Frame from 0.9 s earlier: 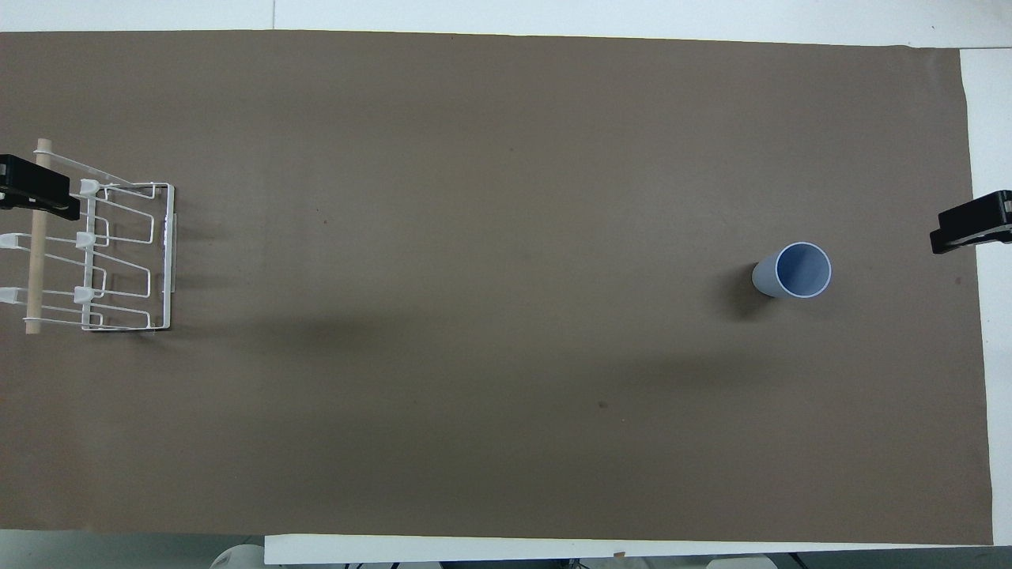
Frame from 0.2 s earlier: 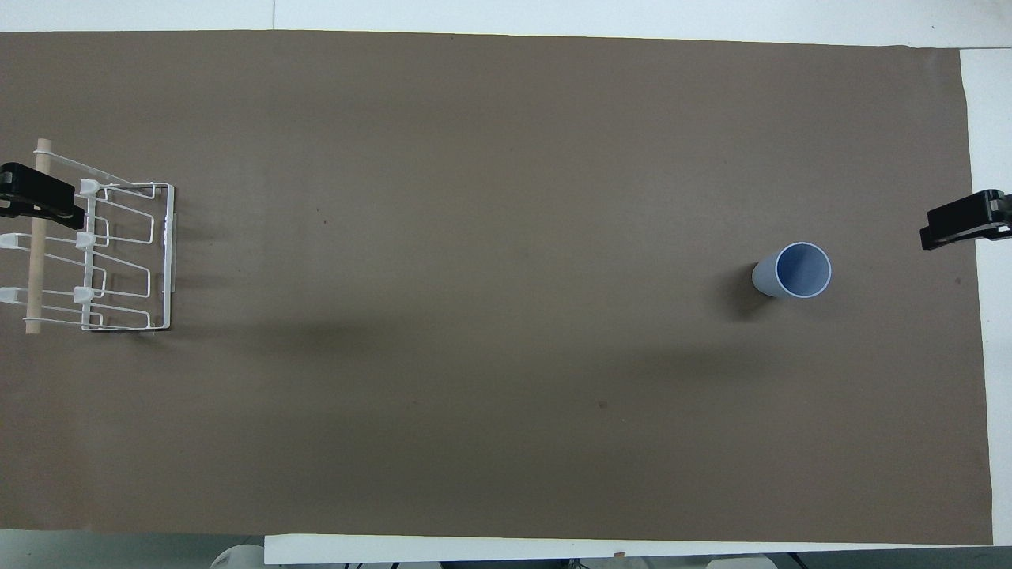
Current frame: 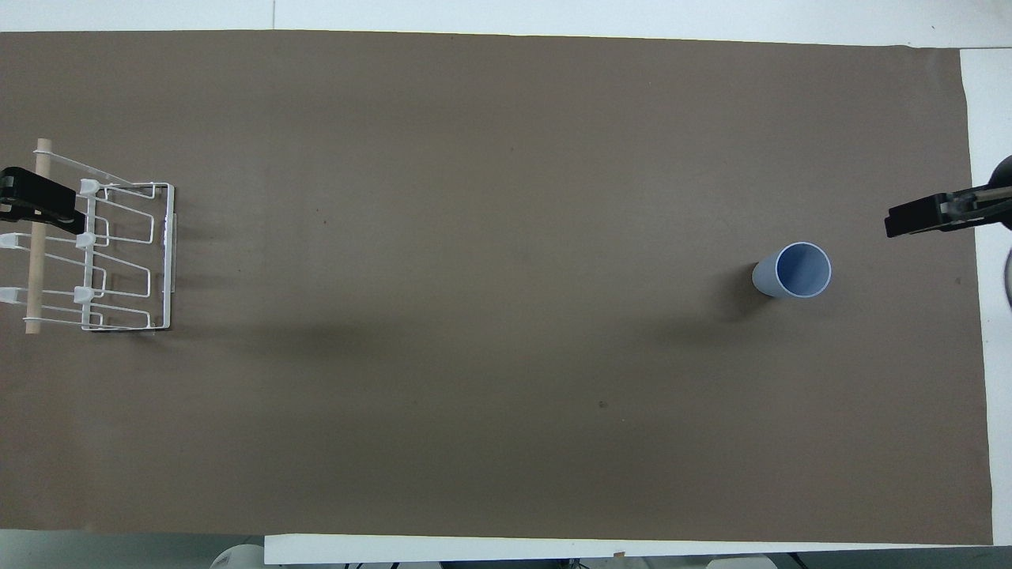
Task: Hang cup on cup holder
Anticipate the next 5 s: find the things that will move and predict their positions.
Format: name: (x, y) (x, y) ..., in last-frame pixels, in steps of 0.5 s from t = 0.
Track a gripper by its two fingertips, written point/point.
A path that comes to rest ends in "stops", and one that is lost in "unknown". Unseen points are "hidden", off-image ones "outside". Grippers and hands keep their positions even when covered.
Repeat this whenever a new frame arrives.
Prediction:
blue plastic cup: (792, 270) (792, 270) (792, 270) (769, 257) (687, 231) (504, 232) (404, 256) (365, 271) (354, 280) (333, 291) hidden
robot's left gripper: (75, 224)/outside (76, 233)/outside (78, 235)/outside (81, 231)/outside (139, 197)/(72, 253) (262, 201)/(226, 281) (296, 189)/(294, 272) (347, 230)/(343, 305) (358, 254)/(352, 317) (340, 264)/(329, 320) (194, 262)/(169, 314)
robot's right gripper: (974, 216)/(891, 228) (869, 248)/(811, 263) (841, 261)/(799, 274) (814, 259)/(811, 260) (714, 233)/(712, 233) (522, 244)/(519, 242) (430, 279)/(427, 278) (386, 288)/(383, 286) (380, 295)/(377, 293) (419, 280)/(386, 255) (646, 195)/(599, 160)

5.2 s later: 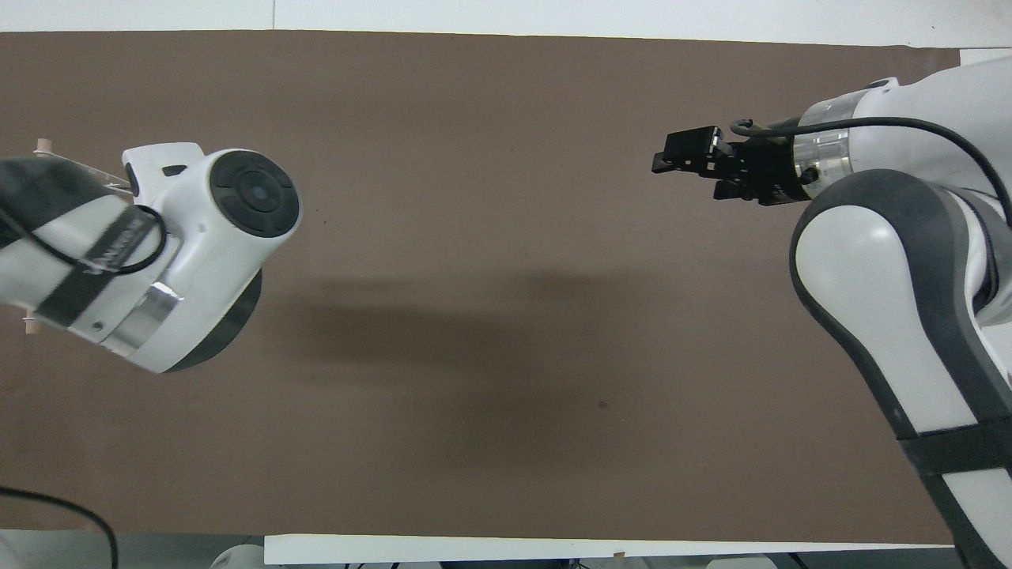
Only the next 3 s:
blue plastic cup: hidden (75, 148) (40, 151) (55, 169) (90, 191) (117, 197) (119, 198)
robot's left gripper: (154, 236)/(125, 284) (67, 127)/(50, 180) (20, 136)/(10, 190) (41, 149)/(33, 202) (45, 154)/(37, 220) (21, 138)/(18, 208) outside
robot's right gripper: (716, 190)/(659, 167) (957, 229)/(863, 228) outside/(924, 266) stops

